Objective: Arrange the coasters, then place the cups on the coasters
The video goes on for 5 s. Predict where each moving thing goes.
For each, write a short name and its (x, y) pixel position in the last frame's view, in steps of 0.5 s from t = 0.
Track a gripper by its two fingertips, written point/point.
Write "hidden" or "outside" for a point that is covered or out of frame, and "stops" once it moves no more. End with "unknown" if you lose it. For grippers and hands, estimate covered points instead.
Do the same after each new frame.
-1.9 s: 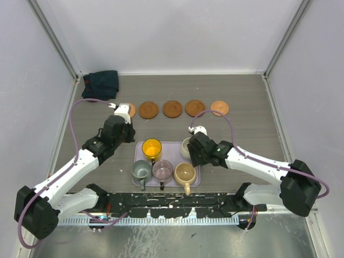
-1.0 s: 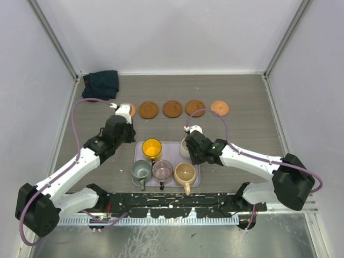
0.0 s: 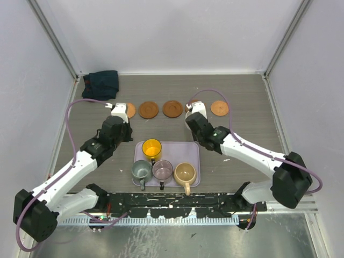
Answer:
white mug: (194, 122) (214, 100) (221, 98) (222, 101) stops
robot's right gripper: (197, 131)/(201, 130) (213, 109)/(216, 109) (221, 105)/(224, 106) (220, 110)/(223, 110) (219, 112)/(223, 112) (219, 111)/(222, 112) (219, 111)/(222, 112) (218, 112)/(225, 113) (219, 112)/(225, 113) stops

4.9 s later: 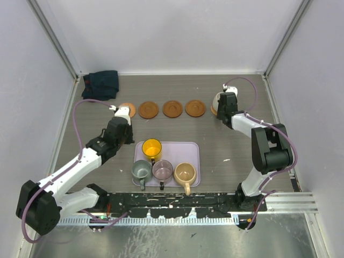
tan mug: (185, 176) (185, 176) (185, 176) (185, 176) (185, 176) (185, 174) (186, 164) (183, 157) (184, 155) stops
robot's right gripper: (220, 114)/(224, 114) (216, 117)/(226, 118) (209, 112)/(226, 114) (193, 149)/(209, 146) (189, 168)/(201, 164) (192, 167)/(195, 166) (195, 156)/(197, 155) (192, 148)/(194, 147) (186, 142)/(198, 137) (180, 149)/(196, 144) (179, 161)/(194, 157)

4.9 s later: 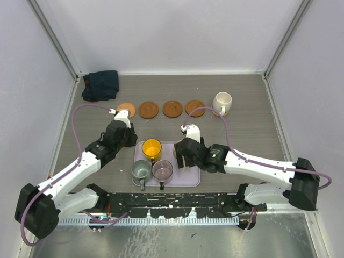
tan mug: (184, 154) (184, 153) (184, 152) (184, 152) (184, 152) (185, 151) (187, 150) (188, 149) (189, 149) (189, 148) (188, 139)
robot's right gripper: (179, 160)/(194, 156) (179, 163)/(192, 160) (181, 165)/(193, 163) (185, 165)/(196, 163) (185, 164)/(193, 163) (186, 164)/(192, 163) (188, 164)/(194, 163) (187, 163)/(195, 162) (189, 161)/(195, 161) (190, 161)/(193, 160) (187, 151)/(191, 150)

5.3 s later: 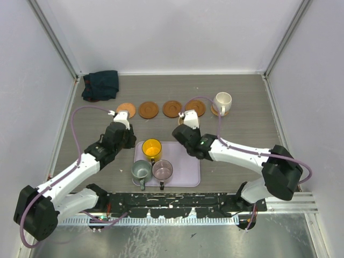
tan mug: (188, 125) (200, 106) (199, 102) stops
robot's right gripper: (190, 137)/(194, 136) (200, 117)/(203, 117) (199, 111)/(202, 111) (196, 112)/(199, 112) (195, 112)/(198, 112) (195, 115)/(198, 115) (195, 115)/(198, 115) (192, 119)/(203, 118) (193, 121)/(205, 120) (192, 111)/(210, 112) (198, 108)/(217, 109)

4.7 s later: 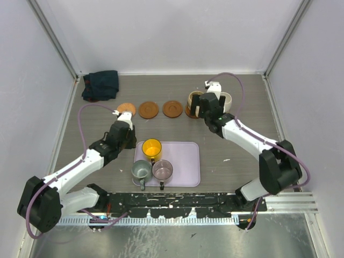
robot's right gripper: (194, 108)/(213, 109) (199, 108)/(218, 110) (195, 103)/(214, 104) (201, 86)/(206, 87) (196, 104)/(210, 104) (192, 108)/(206, 107) (193, 113)/(205, 112) (194, 114)/(203, 114) (194, 115)/(201, 115) stops

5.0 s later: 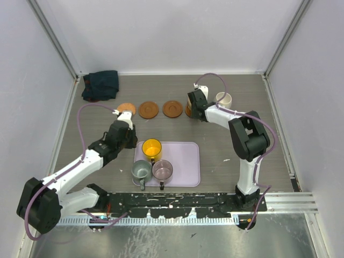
robot's right gripper: (196, 115)/(199, 115) (196, 114)/(199, 114) (196, 111)/(200, 110) (197, 110)/(201, 109) (195, 116)/(199, 116) (194, 119)/(198, 118) (193, 117)/(197, 117) (194, 117)/(198, 117) (192, 119)/(203, 119) (189, 120)/(205, 119) (195, 106)/(214, 107)

